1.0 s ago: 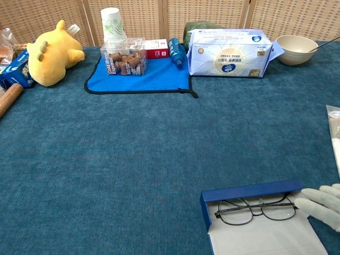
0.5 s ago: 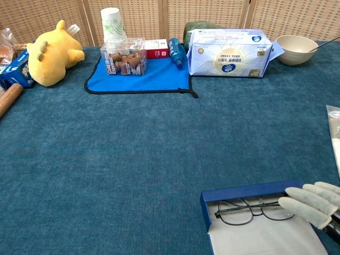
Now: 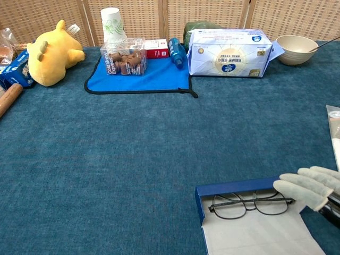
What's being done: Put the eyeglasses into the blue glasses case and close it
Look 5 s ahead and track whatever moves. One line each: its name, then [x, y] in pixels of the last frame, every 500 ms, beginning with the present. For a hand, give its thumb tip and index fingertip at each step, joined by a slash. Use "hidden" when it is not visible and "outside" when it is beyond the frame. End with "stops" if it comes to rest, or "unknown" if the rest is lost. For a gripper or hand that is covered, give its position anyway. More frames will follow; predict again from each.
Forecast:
blue glasses case: [257, 221] [247, 213] [241, 208] [241, 206] [241, 205] [238, 201] [234, 196] [225, 185] [221, 180] [218, 177] [217, 176]
black-framed eyeglasses: [251, 204] [241, 197] [236, 192] [236, 192] [236, 192] [235, 192] [230, 188] [223, 184] hidden hidden hidden
silver five-fingered robot hand: [320, 254]/[274, 184] [302, 249]/[256, 186] [285, 242]/[243, 192] [275, 237]/[253, 214] [270, 237]/[263, 227] [268, 230]/[264, 221] [261, 223]/[261, 215] [251, 198]/[249, 187] [242, 180]/[229, 163] [235, 166]/[216, 146] [234, 164]/[208, 137]

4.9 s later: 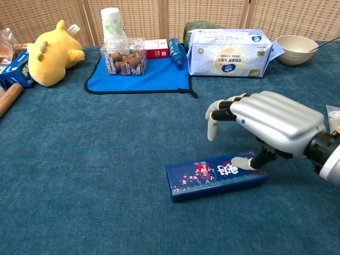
blue glasses case: [217, 176] [217, 176] [217, 176] [217, 176] [216, 176] [216, 153] [225, 122] [224, 118] [222, 121] stops
silver five-fingered robot hand: [232, 161]/[211, 140] [240, 174]/[192, 126] [242, 186]/[189, 139] [241, 195]/[187, 151] [229, 191]/[187, 161] [226, 165]/[193, 139] [231, 133]/[204, 106] [237, 122]/[205, 84] [279, 104]/[247, 59] outside outside

